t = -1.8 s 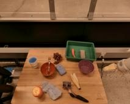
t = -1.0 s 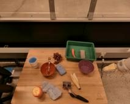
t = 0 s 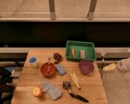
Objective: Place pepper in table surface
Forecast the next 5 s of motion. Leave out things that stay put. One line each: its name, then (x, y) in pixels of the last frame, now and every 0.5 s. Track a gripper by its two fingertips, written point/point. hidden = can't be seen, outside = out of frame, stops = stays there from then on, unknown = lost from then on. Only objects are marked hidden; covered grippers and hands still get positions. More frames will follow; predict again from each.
robot's right gripper: (106, 69)/(116, 73) (104, 70)/(115, 72) (95, 67)/(105, 68) (84, 62)/(94, 61) (79, 57)/(89, 55) (79, 57)/(89, 55) (78, 54)/(88, 52) (73, 52)/(82, 50) (71, 52)/(80, 50) (72, 52)/(80, 50) (72, 49)/(81, 48)

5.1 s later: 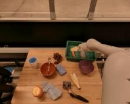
red-orange chili pepper: (73, 53) (73, 53) (73, 53) (73, 53) (73, 53) (73, 53) (73, 53) (73, 53) (72, 53) (73, 52) (74, 49)
robot's right gripper: (72, 49)/(81, 48) (74, 51)/(82, 49) (72, 53)/(79, 52) (70, 55)/(77, 53) (70, 53)/(77, 51) (71, 53)/(78, 50) (70, 54)/(78, 52) (70, 56)/(76, 53) (72, 55)/(74, 54) (73, 55)/(74, 54) (75, 50)/(75, 50)

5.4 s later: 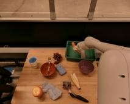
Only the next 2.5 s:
red-orange chili pepper: (75, 47) (75, 53) (74, 59) (74, 67) (71, 68) (69, 69)
robot's right gripper: (76, 48)/(77, 48) (74, 49)/(75, 49) (74, 55)/(74, 55) (74, 67)/(75, 66) (69, 68)/(76, 67) (66, 68)/(74, 66)

